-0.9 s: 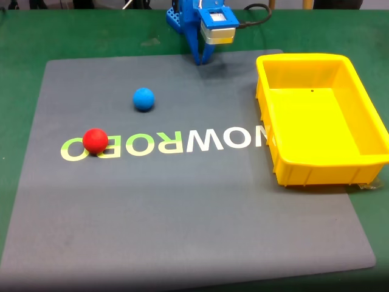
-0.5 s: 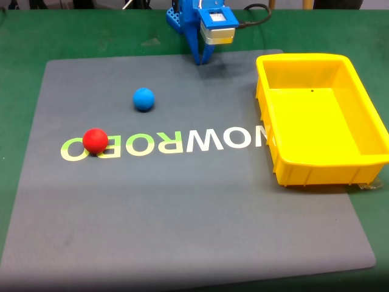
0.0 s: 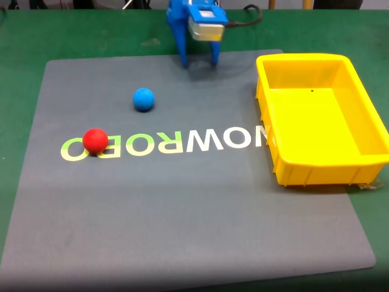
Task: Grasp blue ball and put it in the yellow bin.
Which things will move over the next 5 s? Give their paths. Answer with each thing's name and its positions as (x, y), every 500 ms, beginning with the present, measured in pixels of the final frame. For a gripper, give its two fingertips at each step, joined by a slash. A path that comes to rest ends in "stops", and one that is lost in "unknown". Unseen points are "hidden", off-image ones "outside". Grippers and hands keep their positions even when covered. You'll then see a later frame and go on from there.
blue ball: (143, 99) (143, 99) (143, 99) (143, 99) (141, 99) (139, 99) (141, 96) (173, 79) (271, 65) (322, 65) (318, 105)
blue robot gripper: (185, 67)/(214, 65) (146, 44)/(188, 52) (132, 67)/(175, 73) (124, 85)/(164, 89) (126, 94)/(157, 97) (127, 103)/(151, 106) (130, 105)/(150, 108) (161, 89)/(185, 92) (267, 79)/(286, 75) (322, 67)/(342, 60) (322, 58)/(353, 45)

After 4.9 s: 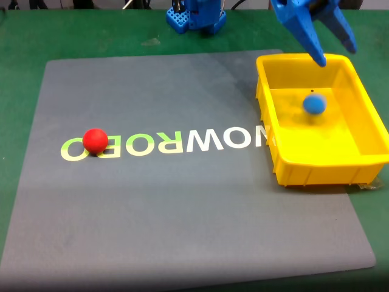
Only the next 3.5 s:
blue ball: (314, 104) (332, 109) (329, 114) (327, 114) stops
blue robot gripper: (323, 65)/(354, 52) (317, 30)/(352, 19) (227, 31)/(237, 27) (202, 57)/(208, 55) (195, 68)/(201, 67) (194, 66)/(199, 65) stops

